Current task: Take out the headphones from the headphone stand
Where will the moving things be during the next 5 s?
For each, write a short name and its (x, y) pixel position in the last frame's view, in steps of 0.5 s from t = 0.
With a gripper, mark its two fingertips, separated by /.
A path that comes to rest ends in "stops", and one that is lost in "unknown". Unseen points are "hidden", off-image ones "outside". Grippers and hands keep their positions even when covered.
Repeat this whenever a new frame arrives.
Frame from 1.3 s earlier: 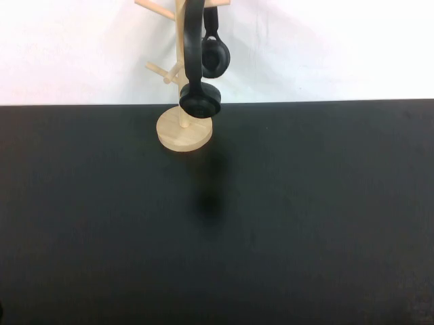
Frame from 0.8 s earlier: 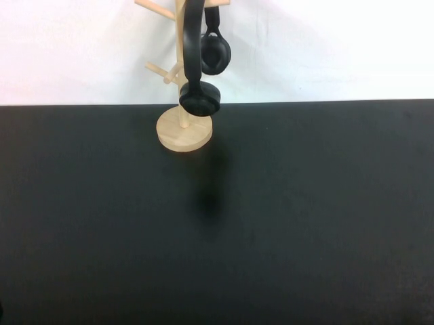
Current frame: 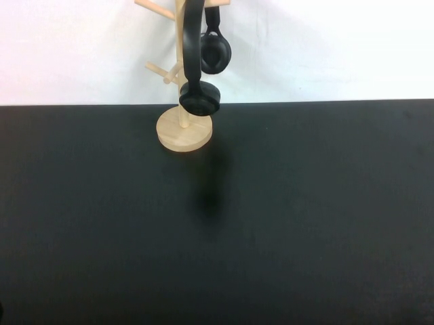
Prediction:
black headphones: (203, 58) (203, 58) (203, 58) (203, 60) (203, 59) (203, 59) (203, 58) (205, 56) (209, 55) (216, 54) (237, 65)
robot's right gripper: outside outside outside (422, 192)/(422, 192) (273, 55)/(291, 65) (206, 28)/(227, 42) (198, 27)/(218, 37) (183, 30)/(203, 40) (182, 32)/(197, 38) (187, 29)/(189, 30) (186, 24)/(189, 25)

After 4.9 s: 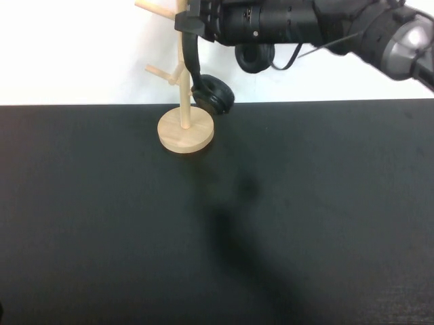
black headphones: (223, 54) (293, 110) (340, 173) (305, 215) (282, 221) stops
robot's right gripper: (183, 21)/(186, 22) (226, 45)/(229, 45) (284, 169)/(287, 169) (232, 210)/(235, 210) (216, 219)/(236, 216) (260, 205)/(262, 204) (334, 164)/(334, 164) (405, 149)/(405, 149) outside outside outside

